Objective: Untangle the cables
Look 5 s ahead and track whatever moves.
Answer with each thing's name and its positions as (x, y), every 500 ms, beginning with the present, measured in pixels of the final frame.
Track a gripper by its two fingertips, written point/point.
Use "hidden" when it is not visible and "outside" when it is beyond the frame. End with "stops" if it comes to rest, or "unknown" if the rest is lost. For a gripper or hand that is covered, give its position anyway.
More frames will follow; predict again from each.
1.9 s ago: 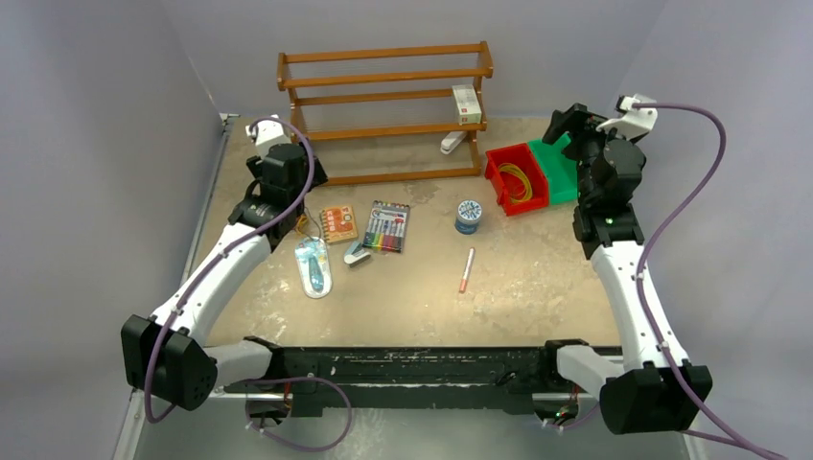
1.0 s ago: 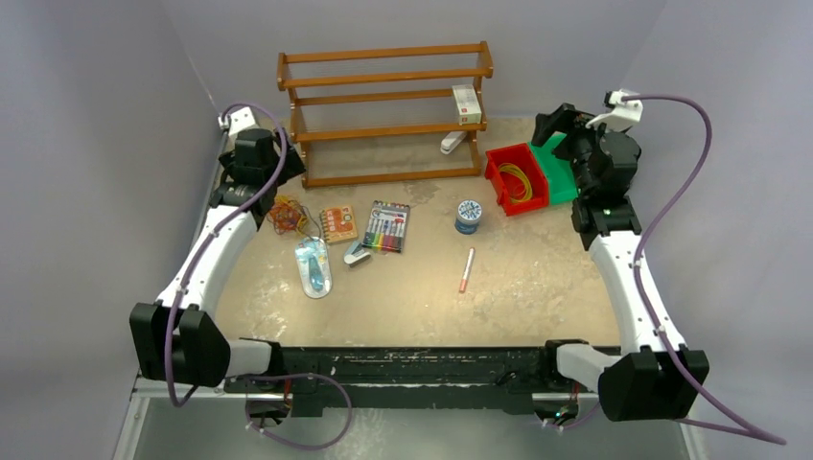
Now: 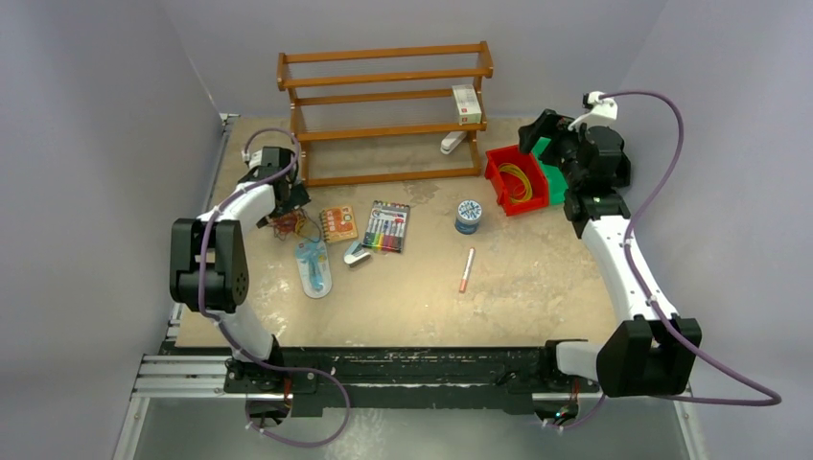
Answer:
yellow cable: (292, 221) (301, 218) (321, 190) (350, 163) (400, 165) (428, 208) (408, 236) (403, 250) stops
yellow cable: (293, 222) (303, 220) (322, 196) (350, 174) (400, 179) (424, 220) (406, 242) (401, 250) stops
orange cable: (287, 221) (297, 219) (316, 197) (344, 177) (392, 176) (417, 213) (397, 241) (391, 256) stops
dark purple cable: (297, 225) (306, 226) (323, 213) (348, 203) (388, 201) (412, 235) (396, 255) (389, 272) stops
robot's left gripper: (267, 221)/(298, 205) (283, 219)/(289, 216) (273, 189)/(275, 188) (340, 178)/(342, 178) (384, 172)/(386, 172) (416, 212)/(418, 213) (390, 237)/(395, 238) (370, 229)/(391, 231) (369, 227)/(391, 228) stops
robot's right gripper: (522, 128)/(558, 135) (521, 129)/(556, 135) (524, 122)/(560, 130) (524, 122)/(558, 130) (526, 131)/(560, 140) (522, 154)/(555, 163) (501, 178)/(531, 180) (478, 197)/(507, 195) (449, 216)/(475, 208) (424, 237)/(443, 234) (422, 250)/(435, 248)

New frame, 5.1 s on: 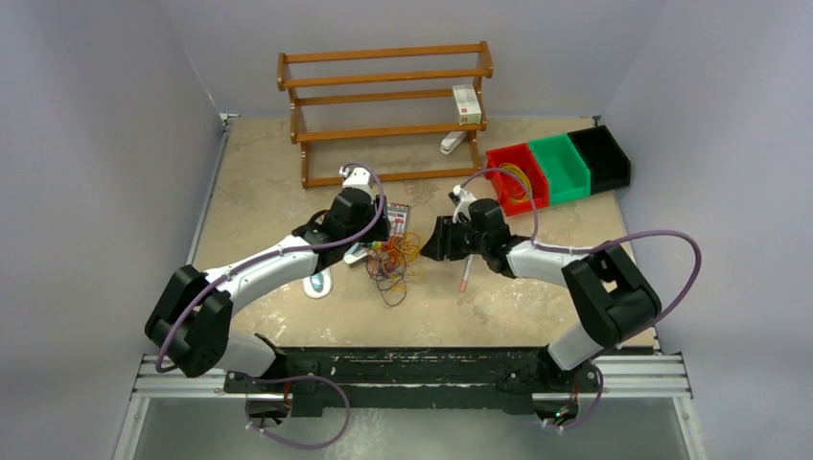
yellow cable: (403, 250) (403, 251) (407, 252) (411, 240) (417, 226) (417, 214) (418, 194) (435, 174) (477, 163) (512, 161) (529, 159)
dark purple cable: (389, 273) (389, 273) (396, 272) (406, 260) (406, 259) (406, 264) (408, 272) stops
robot's left gripper: (366, 223)/(388, 224) (364, 221)/(387, 221) (349, 206)/(380, 204) (361, 214)/(388, 220) (396, 210)/(421, 229) (411, 195)/(435, 212) (422, 213)/(435, 222) (417, 233)/(427, 240) (412, 241)/(421, 247) (405, 239)/(418, 247) (389, 213)/(416, 217)
robot's right gripper: (421, 251)/(433, 249) (424, 254)/(426, 254) (428, 225)/(428, 225) (430, 191)/(430, 191) (426, 184)/(426, 184) (422, 185)/(422, 185) (426, 166)/(426, 166) (444, 126)/(444, 126) (500, 99)/(500, 99) (545, 88)/(545, 88) (573, 93)/(573, 93)

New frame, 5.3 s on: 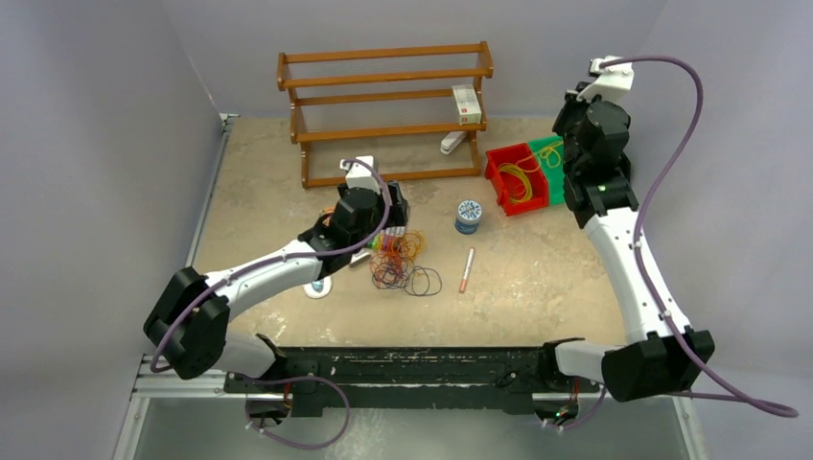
yellow cable: (539, 158) (527, 166) (521, 171) (517, 177) (516, 182) (516, 186) (515, 187) (511, 189) (506, 193) (475, 205) (457, 203)
coiled yellow cable: (514, 183) (514, 183) (514, 183) (514, 183) (514, 183) (514, 183) (513, 184) (511, 188) (506, 193) (475, 205) (457, 203)
red bin: (517, 179) (517, 179) (517, 179) (517, 179) (517, 179) (517, 179) (516, 181) (512, 185) (506, 192) (474, 202) (457, 199)
green bin: (559, 169) (559, 169) (559, 169) (559, 169) (559, 169) (559, 169) (558, 171) (557, 177) (554, 184) (521, 196) (503, 190)
black bin: (600, 159) (600, 159) (600, 159) (600, 159) (600, 159) (600, 159) (600, 161) (600, 168) (598, 177) (568, 191) (547, 182)
blue patterned round tub: (469, 216) (469, 216) (469, 216) (469, 216) (469, 216) (469, 216) (469, 216) (469, 216) (468, 216) (439, 222) (425, 222)
robot's left gripper: (374, 203)/(405, 202) (349, 207)/(384, 206) stops
robot's right gripper: (574, 97)/(574, 97) (563, 104)/(563, 104) (547, 110)/(547, 110) (524, 132)/(524, 132) (516, 153)/(516, 153) (512, 171)/(512, 171) (507, 182)/(509, 182) (502, 192)/(511, 193) (495, 208)/(506, 208) (458, 214)/(474, 212) (430, 203)/(448, 203)

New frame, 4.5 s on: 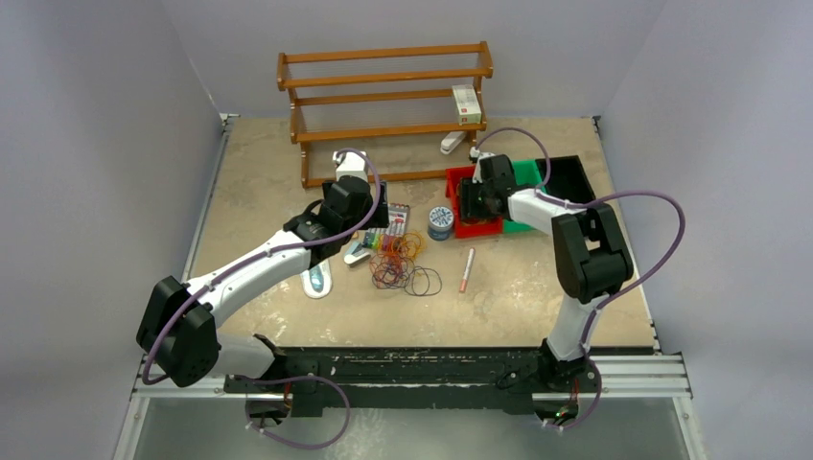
yellow cable: (475, 205) (457, 203) (448, 202) (446, 201) (446, 200) (446, 199) (445, 198) (446, 197) (446, 197) (446, 197) hidden
coiled yellow cable: (475, 205) (457, 203) (448, 202) (446, 201) (446, 200) (446, 199) (445, 198) (446, 197) (446, 197) (446, 197) hidden
red bin: (474, 202) (457, 199) (448, 197) stops
green bin: (521, 196) (503, 191) (494, 188) (494, 188) (494, 188) (494, 188) (494, 190) (495, 197) stops
black bin: (568, 191) (547, 182) (537, 178) (537, 178) (537, 178) (538, 178) (540, 184) (542, 199) stops
blue patterned round tub: (440, 222) (425, 222) (418, 222) (418, 222) (418, 222) (418, 222) (414, 222) (409, 219) stops
robot's left gripper: (351, 207)/(385, 208) (346, 208)/(379, 207) (342, 209)/(376, 207) (343, 209)/(377, 207) (344, 210)/(377, 210) (344, 211)/(377, 211) (345, 209)/(379, 209) (347, 211)/(380, 211) (346, 211)/(380, 211) (344, 222)/(380, 221) (350, 233)/(382, 232)
robot's right gripper: (459, 214)/(475, 212) (431, 203)/(448, 203) (432, 192)/(456, 191) (455, 183)/(479, 182) (500, 159)/(524, 159) (507, 175)/(523, 175) (509, 181)/(519, 181) (513, 194)/(522, 195) (512, 192)/(523, 195) (518, 166)/(540, 170) (437, 201)/(454, 197)

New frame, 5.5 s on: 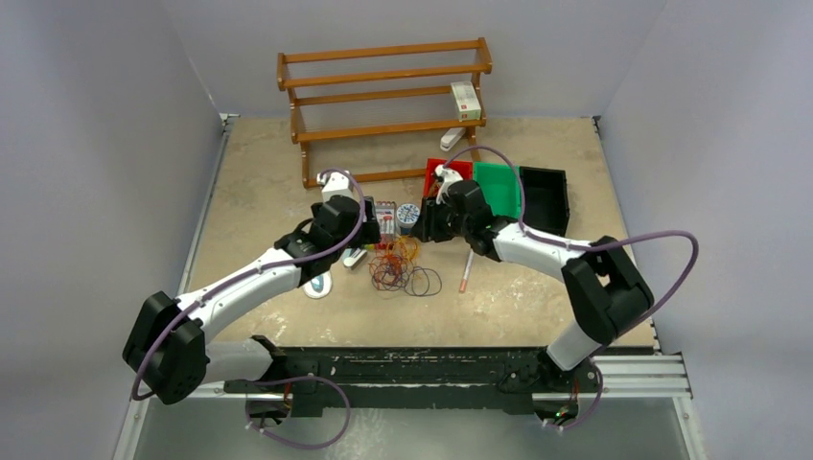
yellow cable: (403, 250) (403, 250) (404, 249) (406, 242) (403, 237) (403, 239) (403, 243) (406, 247) (404, 233) (407, 201) (453, 185)
robot's left gripper: (345, 228)/(377, 225) (345, 227)/(377, 224) (345, 227)/(377, 224) (346, 214)/(378, 211) (353, 210)/(383, 218) (369, 204)/(399, 221) (377, 204)/(404, 218) (385, 219)/(404, 228) (383, 227)/(400, 235) (382, 231)/(398, 239) (386, 241)/(392, 244)
robot's right gripper: (411, 231)/(423, 229) (412, 237)/(420, 236) (413, 236)/(417, 235) (416, 217)/(416, 217) (407, 204)/(407, 204) (401, 210)/(401, 210) (401, 213)/(401, 213) (404, 204)/(404, 204) (411, 169)/(411, 169) (427, 121)/(427, 121) (447, 87)/(447, 87)

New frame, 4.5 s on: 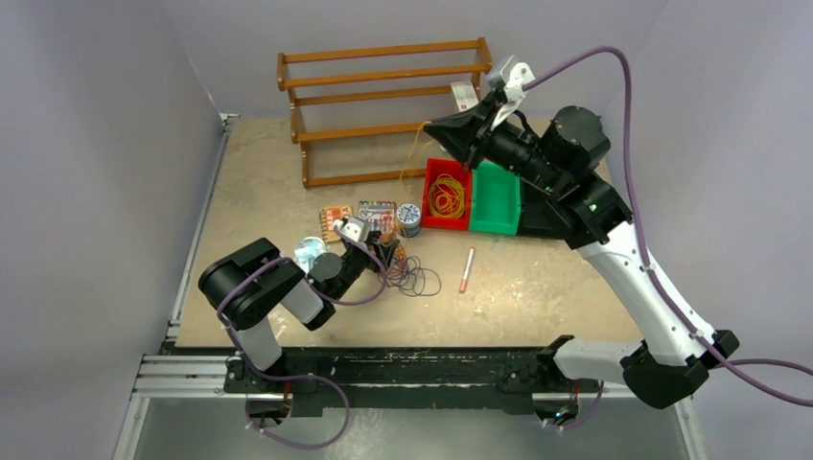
yellow cable: (406, 201) (453, 185) (459, 140) (525, 140) (591, 120) (617, 125) (563, 154) (503, 177) (456, 182) (453, 183) (447, 182)
robot's left gripper: (382, 230)/(399, 238) (386, 241)/(392, 244) (388, 250)/(389, 250) (386, 251)/(387, 252) (384, 253)/(385, 253) (380, 254)/(383, 255) (366, 246)/(388, 253) (354, 229)/(383, 233) (343, 224)/(374, 222) stops
robot's right gripper: (427, 122)/(427, 122) (447, 88)/(447, 88) (512, 56)/(512, 56) (615, 35)/(615, 35) (680, 30)/(680, 30) (727, 27)/(727, 27) (596, 61)/(596, 61) (528, 79)/(528, 79) (482, 91)/(482, 91) (467, 99)/(467, 99) (444, 104)/(444, 104)

